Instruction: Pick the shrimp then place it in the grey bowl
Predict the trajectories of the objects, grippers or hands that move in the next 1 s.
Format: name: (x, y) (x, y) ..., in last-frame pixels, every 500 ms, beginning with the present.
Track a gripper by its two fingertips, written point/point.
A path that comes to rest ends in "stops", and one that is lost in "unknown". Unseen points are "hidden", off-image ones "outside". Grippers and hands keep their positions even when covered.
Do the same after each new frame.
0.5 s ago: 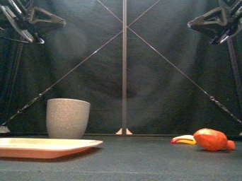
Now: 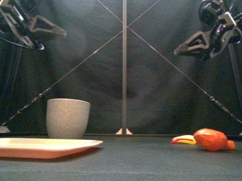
left gripper: (66, 34)/(65, 36) (66, 43)/(65, 44) (66, 42)/(65, 43)
right gripper: (175, 52)/(176, 53) (183, 90)/(184, 93) (182, 105)/(184, 112)

